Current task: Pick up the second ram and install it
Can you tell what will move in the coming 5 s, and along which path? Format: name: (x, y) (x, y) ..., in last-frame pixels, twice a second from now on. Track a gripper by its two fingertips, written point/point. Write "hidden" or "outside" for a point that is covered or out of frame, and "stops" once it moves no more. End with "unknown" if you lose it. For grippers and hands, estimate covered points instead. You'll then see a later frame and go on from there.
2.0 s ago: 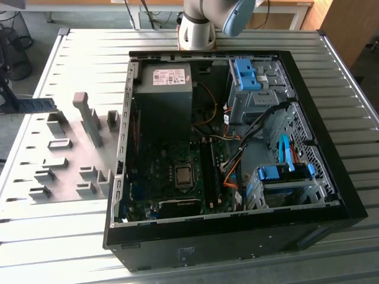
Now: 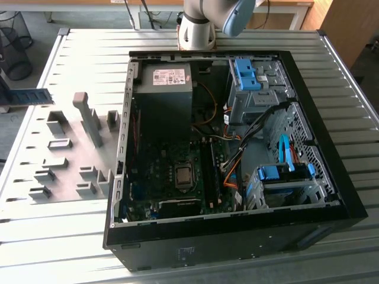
RAM module: (9, 98) (9, 97) (9, 95) (9, 94) (9, 93) (12, 93) (16, 93) (19, 93) (23, 93) (27, 93) (31, 93)
black robot gripper: (5, 104)/(7, 100) (4, 103)/(6, 99) (4, 102)/(6, 98) (4, 101)/(6, 97) (4, 100)/(6, 96) (8, 100)/(10, 96) (11, 100)/(13, 96) (15, 99)/(17, 96) (19, 99)/(21, 96) (23, 99)/(25, 96) (27, 99)/(29, 95)

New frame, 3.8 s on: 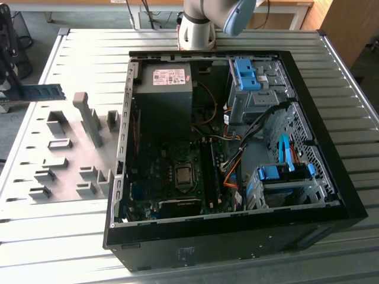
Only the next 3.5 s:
RAM module: (21, 93) (25, 93) (29, 93) (33, 93) (37, 93) (42, 93) (46, 93) (50, 92)
black robot gripper: (17, 99)/(19, 96) (21, 99)/(23, 96) (25, 99)/(27, 96) (29, 99)/(31, 95) (34, 99)/(35, 95) (38, 99)/(40, 95) (42, 99)/(44, 95) (46, 98)/(48, 95)

